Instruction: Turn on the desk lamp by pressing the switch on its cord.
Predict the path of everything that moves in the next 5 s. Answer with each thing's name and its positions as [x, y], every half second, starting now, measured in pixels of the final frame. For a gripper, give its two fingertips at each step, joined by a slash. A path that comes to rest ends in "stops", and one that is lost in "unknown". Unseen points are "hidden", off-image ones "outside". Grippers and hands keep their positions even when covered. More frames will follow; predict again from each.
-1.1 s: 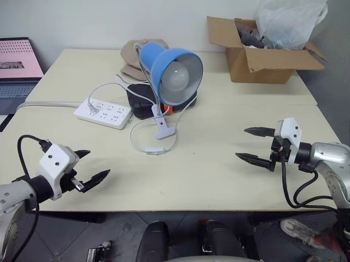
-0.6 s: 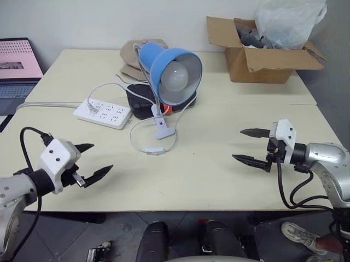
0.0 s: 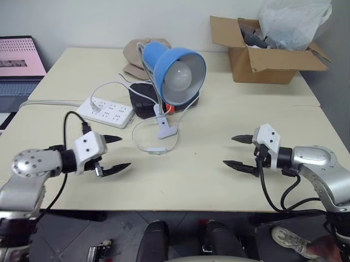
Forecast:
white inline cord switch: [157, 151] [155, 151] [160, 151] [176, 154] [189, 156] [190, 154] [192, 152] stops
left gripper: [122, 139]/[131, 163] [145, 139]/[149, 159] [156, 143]/[156, 158] [171, 149]/[171, 159] [184, 154]/[184, 161] [186, 152]/[186, 158] [187, 150]/[187, 156] [187, 149]/[187, 155] [187, 149]/[187, 155] [187, 145]/[187, 155] [186, 138]/[187, 154]
right gripper: [231, 138]/[223, 161] [225, 144]/[216, 167] [223, 143]/[214, 168] [219, 134]/[210, 161] [205, 134]/[198, 162] [201, 136]/[195, 163] [197, 139]/[192, 164] [195, 142]/[192, 159] [193, 145]/[192, 156] [203, 141]/[199, 157] [217, 139]/[211, 161]

